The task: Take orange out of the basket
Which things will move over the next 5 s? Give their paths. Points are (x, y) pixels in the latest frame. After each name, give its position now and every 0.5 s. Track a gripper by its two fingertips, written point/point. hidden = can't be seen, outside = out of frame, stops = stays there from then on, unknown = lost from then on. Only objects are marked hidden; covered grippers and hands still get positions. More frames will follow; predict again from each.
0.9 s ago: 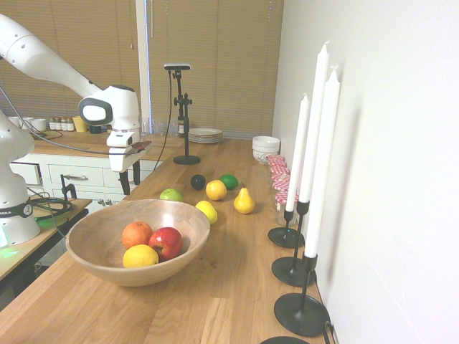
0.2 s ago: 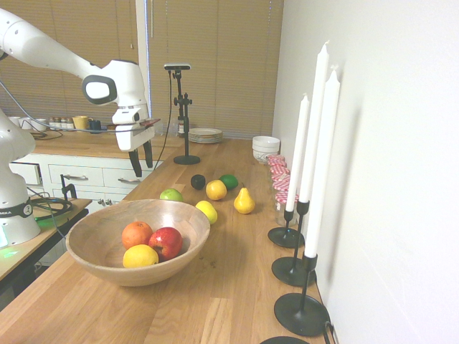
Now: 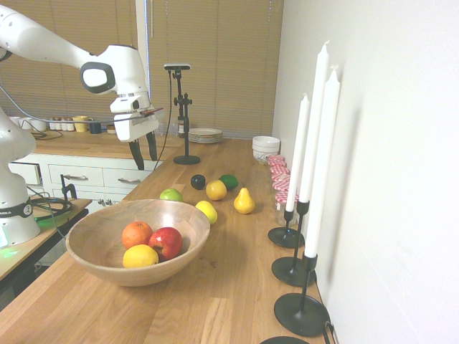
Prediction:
orange: (137, 236) (137, 236) (137, 236) (137, 236) (137, 236) (141, 236) (160, 196) (177, 168) (188, 155) (183, 176) (181, 187)
robot gripper: (141, 170)/(154, 161) (118, 173)/(143, 161) (112, 201)/(141, 185) (119, 219)/(147, 202) (126, 237)/(153, 219) (132, 247)/(154, 231) (155, 206)/(171, 190) (174, 174)/(184, 162) (187, 159)/(191, 150) (183, 181)/(187, 170) (180, 193)/(185, 181)

